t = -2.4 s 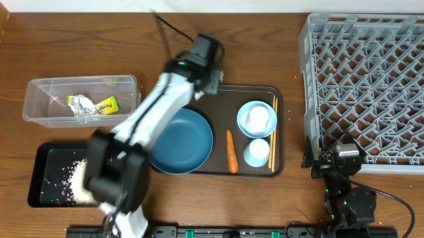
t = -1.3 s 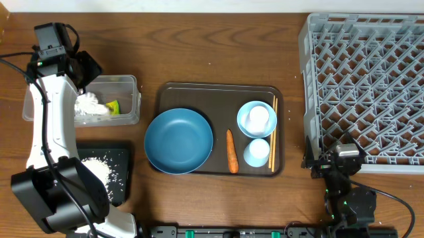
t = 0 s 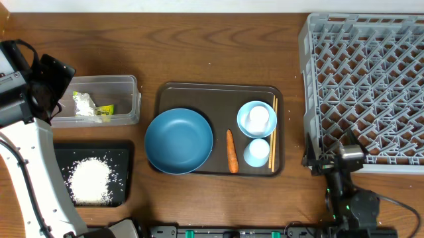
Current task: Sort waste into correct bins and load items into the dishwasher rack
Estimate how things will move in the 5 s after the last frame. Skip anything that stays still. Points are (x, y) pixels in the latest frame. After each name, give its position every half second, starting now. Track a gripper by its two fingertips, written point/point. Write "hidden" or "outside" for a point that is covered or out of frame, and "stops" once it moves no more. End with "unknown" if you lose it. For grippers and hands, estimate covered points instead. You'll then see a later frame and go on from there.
pale pink cup: (258, 118) (258, 118) (258, 118) (258, 118) (258, 118) (258, 118) (258, 118) (258, 118) (261, 114) (277, 91) (327, 105)
robot's right gripper: (307, 133)/(345, 128) (293, 149)/(321, 128) (289, 139)/(313, 122) (265, 113)/(291, 105) (250, 110)/(278, 105) (245, 117)/(277, 112) (243, 116)/(273, 114) (245, 118)/(271, 116) (249, 118)/(268, 117) (283, 80)/(304, 84) (408, 76)/outside

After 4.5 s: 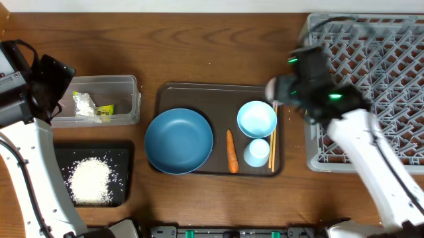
pale pink cup: (277, 91) (327, 105) (377, 119) (417, 131) stops
light blue cup: (257, 153) (257, 153) (257, 153) (257, 153) (257, 153) (257, 153) (257, 153) (258, 154) (268, 141) (339, 94) (373, 87)
small light blue bowl: (257, 120) (257, 120) (257, 120) (257, 120) (257, 120) (257, 120) (257, 120) (257, 120) (256, 113) (256, 107) (256, 107)
robot's right gripper: (283, 80)/(304, 84) (408, 76)/outside outside outside (306, 74)/(326, 84) (248, 126)/(282, 125) (242, 146)/(274, 143) (247, 151)/(268, 149) (260, 133)/(280, 133) (337, 70)/(358, 80) outside

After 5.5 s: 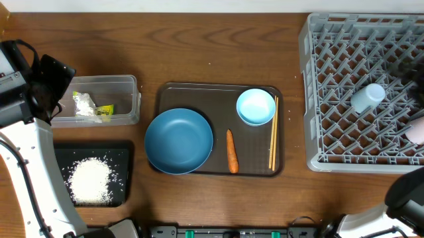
small light blue bowl: (256, 107) (257, 107) (258, 107) (260, 107) (299, 74) (400, 49) (420, 43) (416, 40) (412, 39) (401, 40) (399, 40)
robot's right gripper: (393, 69)/(407, 88) (268, 82)/(289, 81) (230, 106)/(246, 102) (241, 112)/(243, 112) (271, 67)/(271, 67) (419, 22)/(419, 22) outside (421, 22)/(421, 22) (415, 27)/(416, 28) (416, 27)/(417, 30) (408, 20)/(416, 35)

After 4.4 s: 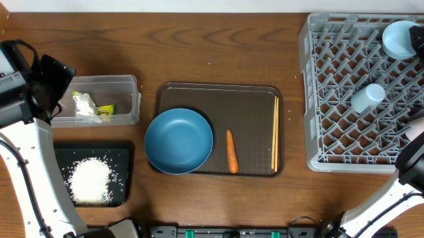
small light blue bowl: (401, 40) (399, 40) (399, 40) hidden hidden hidden hidden hidden hidden (411, 41) hidden
robot's right gripper: (415, 27)/(416, 30) (411, 23)/(417, 34) (389, 18)/(419, 29) (378, 21)/(420, 18) (377, 48)/(414, 45) (379, 50)/(404, 48) (389, 50)/(392, 50) (393, 44)/(393, 44) (399, 33)/outside (390, 51)/(421, 55) (402, 58)/(413, 59)

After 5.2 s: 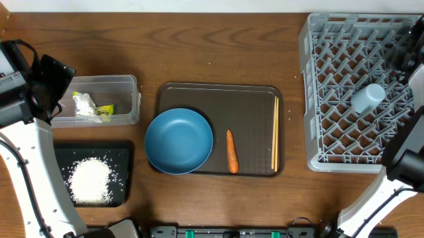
small light blue bowl: hidden hidden hidden (410, 44) (415, 50) (416, 62) (414, 67) stops
robot's right gripper: (408, 55)/(412, 56) (416, 34)/(416, 34) (415, 29)/(415, 29) (405, 34)/(405, 34) (415, 39)/(415, 39) outside outside (363, 22)/(389, 38) (257, 85)/(292, 88) (249, 112)/(276, 114) (249, 128)/(276, 131)

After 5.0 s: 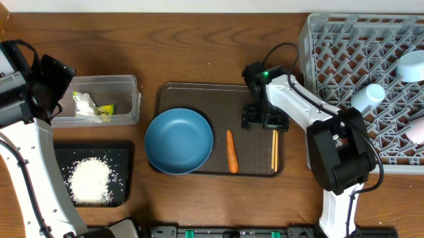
wooden chopstick: (274, 132) (274, 132) (275, 133) (276, 133) (272, 133) (265, 133) (263, 130) (279, 97) (317, 49) (327, 49) (317, 55)
robot's right gripper: (249, 128)/(276, 131) (246, 130)/(273, 132) (245, 133)/(273, 134) (247, 133)/(275, 135) (247, 134)/(277, 135) (250, 133)/(266, 133) (257, 132)/(257, 132) (267, 97)/(267, 97) (333, 39)/(333, 39) (327, 50)/(328, 50) (311, 59)/(340, 62)

